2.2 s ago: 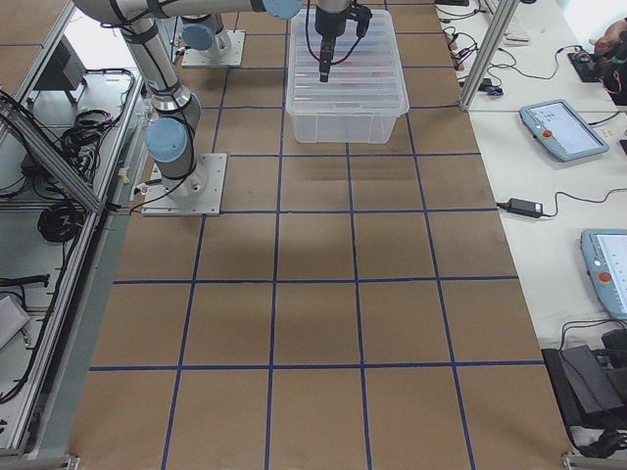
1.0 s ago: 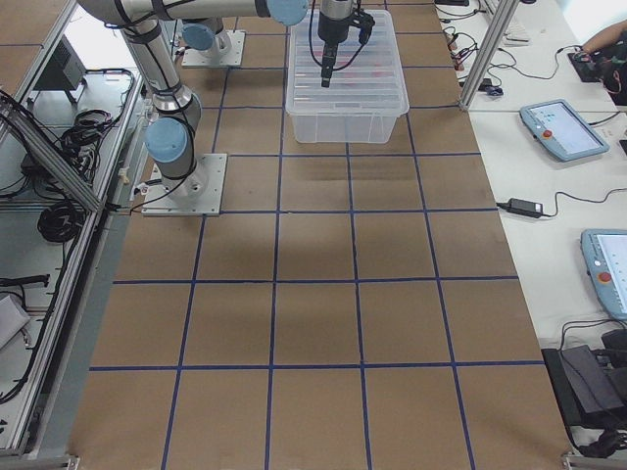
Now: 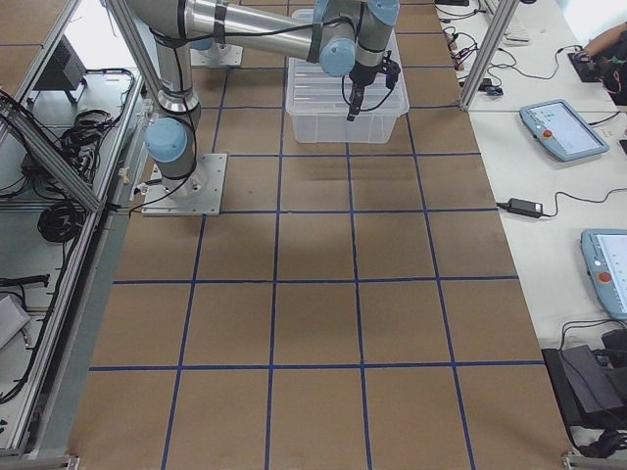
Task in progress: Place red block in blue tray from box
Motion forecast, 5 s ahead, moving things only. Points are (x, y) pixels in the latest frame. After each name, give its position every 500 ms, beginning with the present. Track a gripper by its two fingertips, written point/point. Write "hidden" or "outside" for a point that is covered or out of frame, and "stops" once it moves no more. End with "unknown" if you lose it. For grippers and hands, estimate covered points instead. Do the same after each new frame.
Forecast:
clear plastic box lid: (346, 60) (346, 60) (347, 61) (347, 65) (348, 74) (348, 84) (348, 93) (348, 98) stops
right black gripper (near arm): (350, 121)/(352, 116) (351, 126)/(352, 120) (351, 130)/(353, 125) (353, 137)/(355, 132) (357, 147)/(359, 142) (360, 160)/(362, 155) (362, 173)/(364, 167) (362, 178)/(364, 173) (363, 169)/(364, 163) (363, 159)/(364, 153) (359, 144)/(360, 138)
left black gripper (far arm): outside outside outside outside outside outside (347, 12)/(347, 8) (346, 26)/(346, 23) outside outside outside

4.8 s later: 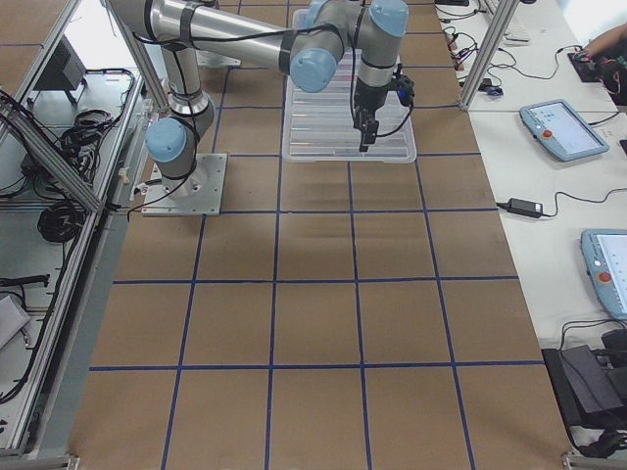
right black gripper (near arm): (363, 152)/(364, 146) (348, 125)/(349, 119) (346, 120)/(347, 114) (345, 117)/(346, 111) (345, 117)/(346, 111) (349, 127)/(350, 121) (354, 139)/(355, 133) (357, 156)/(359, 150) (359, 184)/(361, 178) (356, 189)/(358, 183) (352, 193)/(354, 187)

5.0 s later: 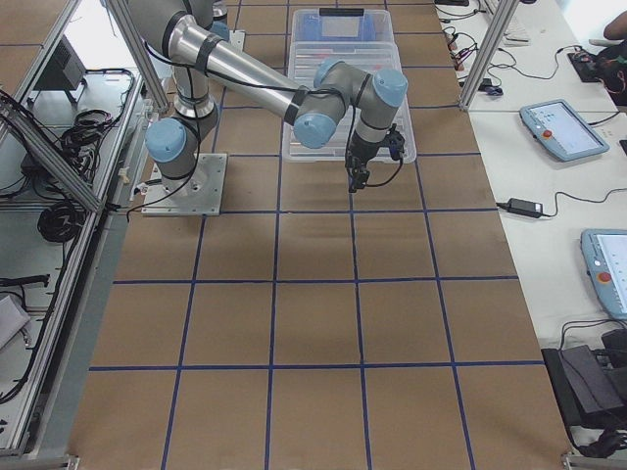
clear plastic box lid: (348, 100) (348, 93) (349, 86) (348, 77) (347, 68) (346, 61) stops
right black gripper (near arm): (352, 193)/(354, 187) (353, 183)/(355, 177) (355, 173)/(357, 167) (355, 161)/(357, 155) (354, 149)/(355, 143) (351, 136)/(353, 130) (346, 118)/(347, 112) (340, 100)/(341, 95) (333, 97)/(334, 91) (325, 96)/(326, 90) (325, 95)/(326, 90)

